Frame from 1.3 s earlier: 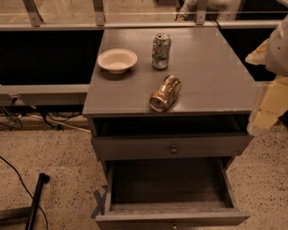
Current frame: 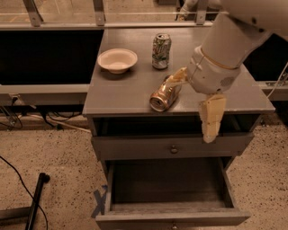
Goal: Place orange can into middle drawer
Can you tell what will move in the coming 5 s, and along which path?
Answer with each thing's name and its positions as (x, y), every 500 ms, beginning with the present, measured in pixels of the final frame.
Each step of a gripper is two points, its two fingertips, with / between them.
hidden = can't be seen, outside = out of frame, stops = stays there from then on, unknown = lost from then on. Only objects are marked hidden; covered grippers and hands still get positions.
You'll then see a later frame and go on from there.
orange can: (166, 93) (166, 93) (166, 93) (166, 93) (166, 93) (166, 93) (170, 96) (166, 93) (174, 88) (204, 122) (234, 155)
robot gripper: (166, 84)/(208, 141) (153, 85)/(201, 137) (139, 85)/(194, 132) (135, 80)/(194, 113) (137, 75)/(195, 97) (145, 85)/(192, 102) (157, 97)/(184, 108) (153, 93)/(177, 106) (159, 85)/(183, 101) (191, 116)/(211, 137) (224, 147)/(238, 172)

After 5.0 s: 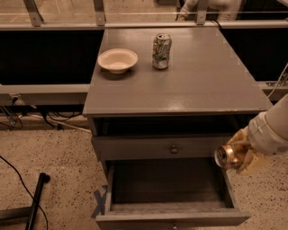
orange can: (234, 155) (236, 159) (240, 157) (241, 161) (239, 161) (233, 165) (220, 182) (214, 188) (215, 188) (218, 187) (218, 186)
robot gripper: (224, 147)/(238, 172) (225, 149)/(240, 175) (226, 148)/(241, 174) (227, 151)/(238, 178) (225, 151)/(235, 177) (219, 155)/(229, 181) (208, 175)/(213, 197) (204, 180)/(207, 201) (204, 180)/(207, 200) (208, 179)/(211, 198) (209, 178)/(211, 196)

